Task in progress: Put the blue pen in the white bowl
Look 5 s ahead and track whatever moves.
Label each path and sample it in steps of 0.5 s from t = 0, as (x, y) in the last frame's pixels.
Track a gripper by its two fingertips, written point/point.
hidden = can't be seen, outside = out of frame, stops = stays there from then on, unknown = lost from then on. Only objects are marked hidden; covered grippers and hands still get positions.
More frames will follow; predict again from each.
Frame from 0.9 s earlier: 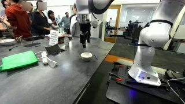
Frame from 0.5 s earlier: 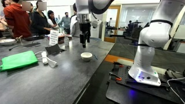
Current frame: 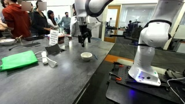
gripper: (89, 43)/(83, 47) (92, 45)/(85, 47) (96, 49)/(88, 50) (100, 51)/(93, 52) (102, 52)/(95, 53) (102, 51)/(95, 52) (103, 51)/(96, 51) (100, 53)/(94, 54) (98, 54)/(92, 54) (97, 54)/(93, 55) (95, 54)/(94, 55)

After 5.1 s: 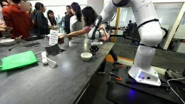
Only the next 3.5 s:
blue pen: (95, 57) (95, 52) (93, 49) (90, 50) (90, 54) (90, 56) (89, 57) (88, 56)
gripper: (95, 54)/(94, 54) (95, 50)/(93, 50) (92, 47)/(91, 47) (89, 48)/(87, 49) (88, 53)/(87, 53) (88, 56)/(87, 56) (87, 54)/(86, 55) (86, 54)/(84, 55)

